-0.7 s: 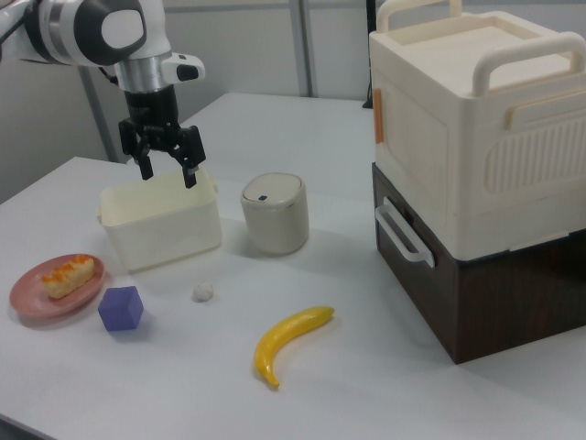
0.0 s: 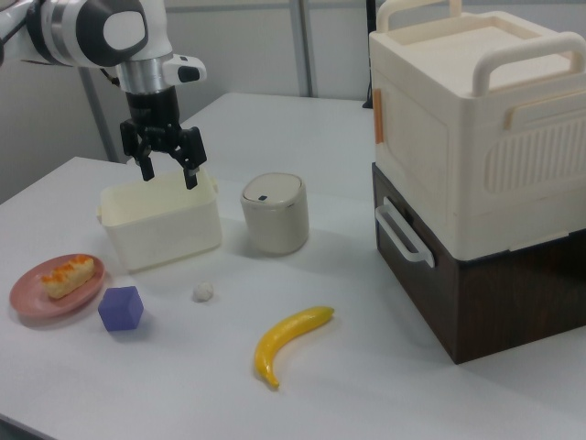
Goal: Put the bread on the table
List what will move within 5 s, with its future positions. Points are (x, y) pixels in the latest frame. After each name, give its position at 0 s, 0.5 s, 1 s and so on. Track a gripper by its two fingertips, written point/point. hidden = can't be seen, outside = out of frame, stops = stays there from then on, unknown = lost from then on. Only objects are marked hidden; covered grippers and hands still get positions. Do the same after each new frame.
bread with orange topping: (69, 276) (69, 276) (69, 276) (69, 276) (69, 276) (69, 276) (69, 276) (69, 276) (71, 275) (85, 279) (119, 289)
gripper: (192, 188)/(152, 181) (192, 188)/(153, 181) (193, 188)/(154, 181) (193, 189)/(154, 182) (191, 196)/(152, 189) (151, 208)/(113, 203) (89, 237)/(55, 231) (71, 266)/(41, 259) (77, 287)/(54, 282) (77, 278)/(64, 277) (107, 255)/(90, 255)

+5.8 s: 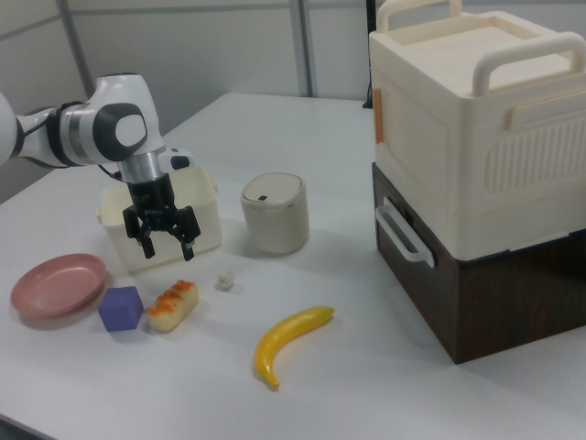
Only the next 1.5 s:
small white crumpled ball: (225, 280) (230, 280) (234, 279) (238, 278)
gripper: (190, 260)/(154, 258) (207, 233)/(172, 229) (226, 210)/(191, 202) (226, 208)/(191, 200)

